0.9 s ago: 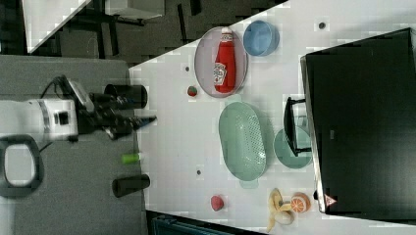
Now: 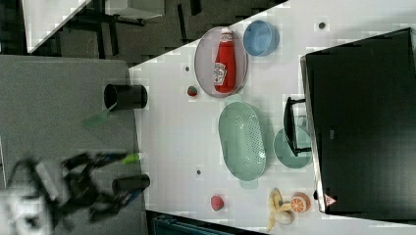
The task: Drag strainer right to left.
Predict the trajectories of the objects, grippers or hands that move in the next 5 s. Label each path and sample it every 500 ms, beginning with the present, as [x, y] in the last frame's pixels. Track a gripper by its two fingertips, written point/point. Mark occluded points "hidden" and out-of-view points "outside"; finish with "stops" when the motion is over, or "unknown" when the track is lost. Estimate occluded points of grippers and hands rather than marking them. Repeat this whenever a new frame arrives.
green oval strainer: [242, 141] [242, 141] [242, 141] [242, 141] [239, 140] [236, 139] [227, 143] [215, 145] [203, 145] [191, 145] [182, 144]
black robot gripper: [127, 156]/[141, 191] [174, 142]/[185, 173] [221, 128]/[228, 155] [247, 122]/[252, 148] [241, 124]/[246, 148] [234, 125]/[238, 150] [225, 130]/[228, 154] [214, 132]/[216, 155] [203, 133]/[205, 155] [192, 134]/[194, 155] [184, 134]/[187, 155]

